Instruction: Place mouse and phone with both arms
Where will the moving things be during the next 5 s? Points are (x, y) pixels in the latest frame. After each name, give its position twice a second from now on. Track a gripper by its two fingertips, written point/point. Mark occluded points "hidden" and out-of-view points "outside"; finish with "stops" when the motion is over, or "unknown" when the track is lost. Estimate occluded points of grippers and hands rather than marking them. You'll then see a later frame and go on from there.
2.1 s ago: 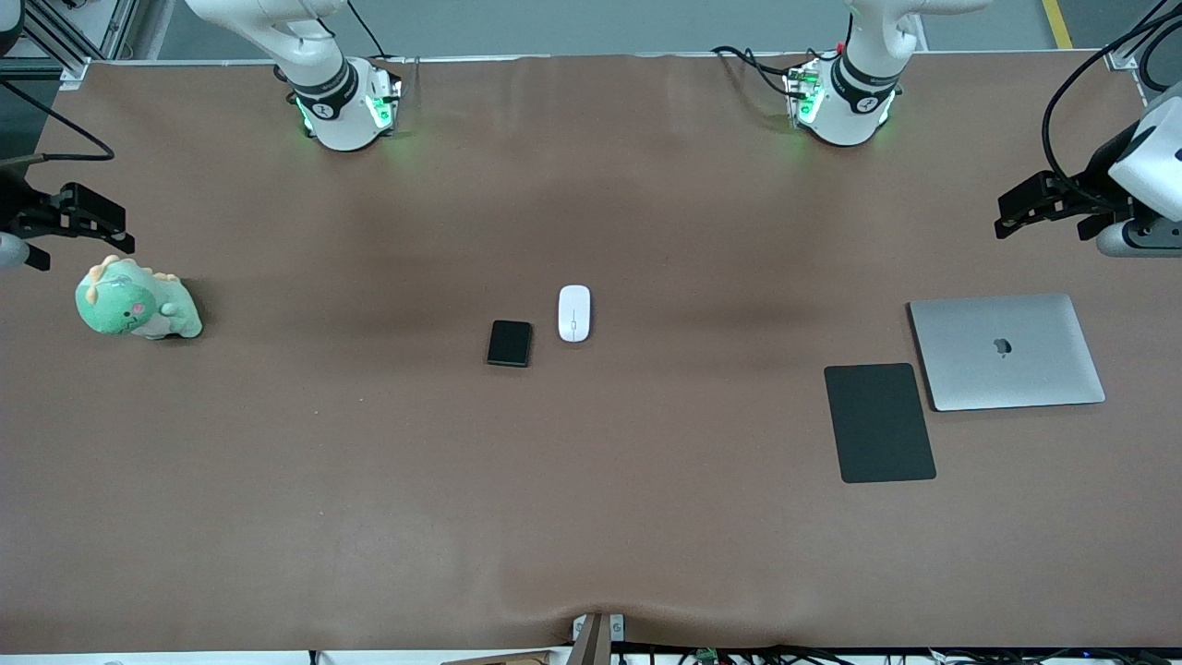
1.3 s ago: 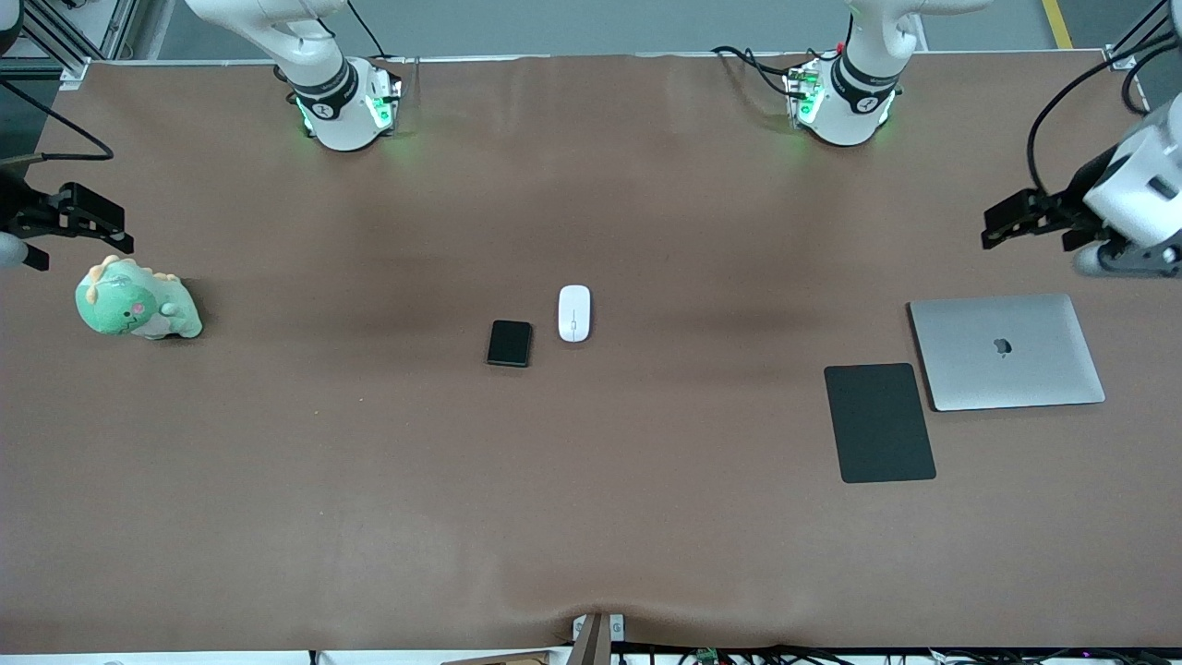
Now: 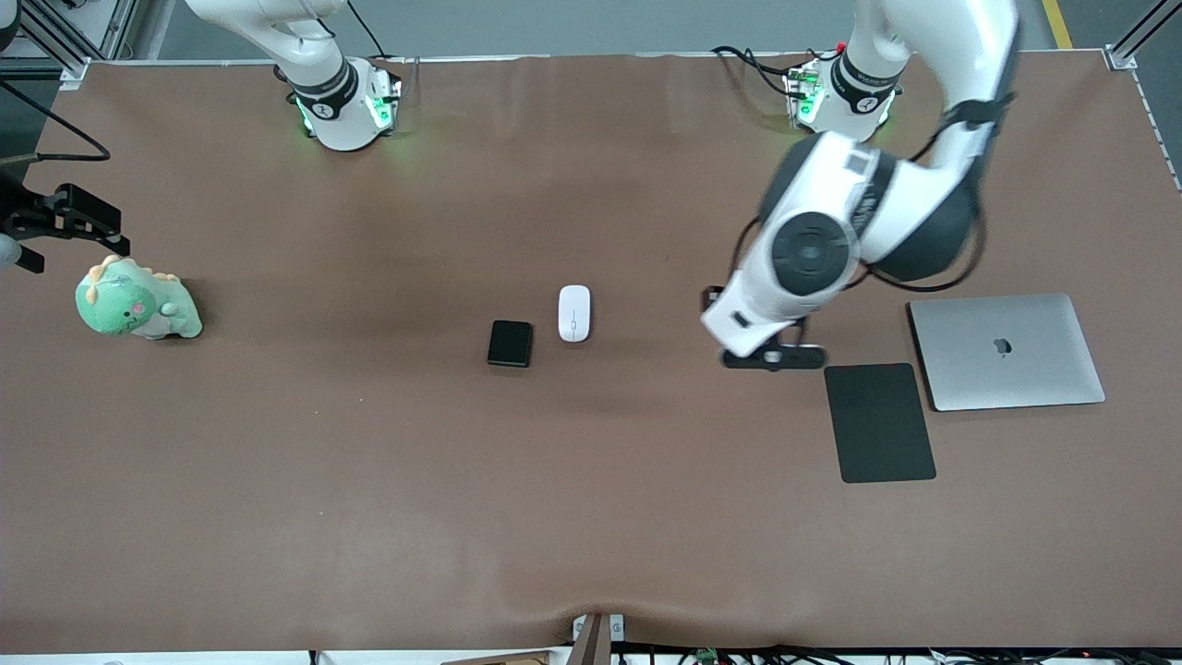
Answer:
white computer mouse: (574, 312) hidden hidden (574, 312) (574, 312) (574, 312) hidden hidden (831, 384) (853, 401) (877, 418)
robot's left gripper: (724, 308)/(785, 307) (605, 301)/(657, 300) (549, 324)/(599, 322) (547, 319)/(594, 321) (550, 315)/(596, 317) (554, 318)/(589, 319) (565, 326)/(596, 325) (647, 359)/(683, 355) (798, 395)/(834, 391) (866, 410)/(902, 407) (869, 423)/(903, 422)
robot's right gripper: (48, 266)/(127, 250) (57, 273)/(134, 257) (87, 288)/(159, 272) (121, 291)/(187, 276) (158, 300)/(218, 284) (213, 305)/(271, 284) (308, 324)/(364, 306) (369, 353)/(421, 337) (425, 354)/(475, 348) (475, 354)/(523, 354) (479, 353)/(525, 352)

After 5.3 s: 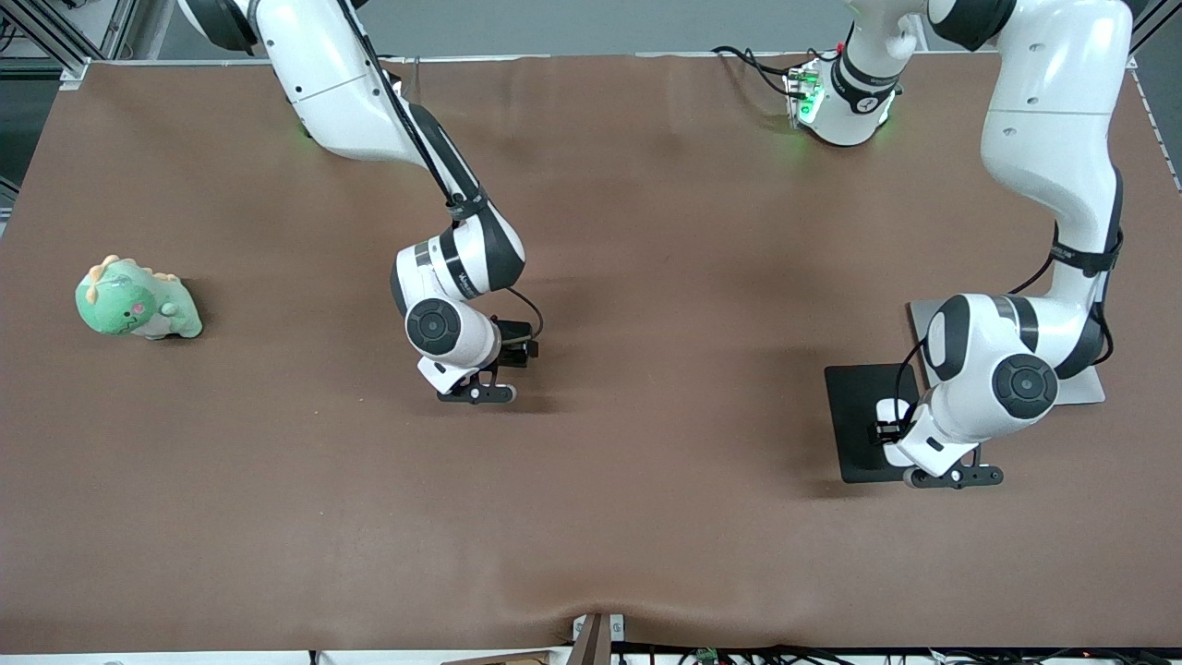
small black phone: (510, 344) (510, 344) (510, 344) (511, 344) (498, 341) (442, 341) (368, 342) (322, 346) (298, 347) (277, 349) (277, 349)
robot's left gripper: (879, 441)/(912, 439) (873, 443)/(906, 442) (870, 441)/(902, 441) (864, 450)/(916, 451) (892, 422)/(950, 424) (908, 358)/(971, 358) (948, 311)/(1019, 316) (976, 264)/(1053, 268) (978, 251)/(1055, 256) stops
robot's right gripper: (480, 352)/(526, 352) (481, 349)/(527, 352) (485, 346)/(530, 349) (489, 341)/(534, 344) (487, 339)/(524, 342) (432, 342)/(471, 345) (346, 338)/(385, 338) (286, 349)/(324, 345) (258, 351)/(296, 347) (252, 359)/(299, 353) (217, 387)/(269, 374)

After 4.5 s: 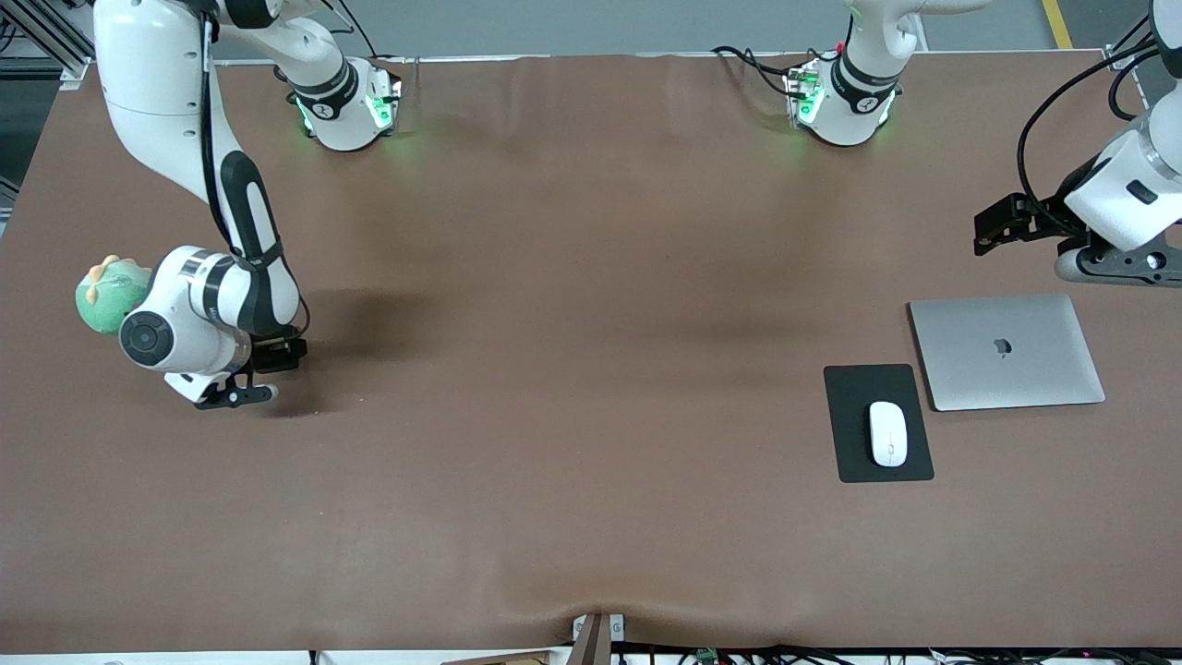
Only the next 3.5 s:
robot's left gripper: (978, 250)/(1055, 255) (978, 250)/(1055, 254) (980, 249)/(1057, 254) (989, 227)/(1068, 233) (1023, 208)/(1105, 212) stops
robot's right gripper: (253, 357)/(299, 351) (224, 383)/(276, 370) (141, 431)/(206, 415) (52, 447)/(136, 427) (3, 394)/(93, 372) (3, 301)/(88, 275) (6, 267)/(88, 244) (5, 268)/(87, 245)

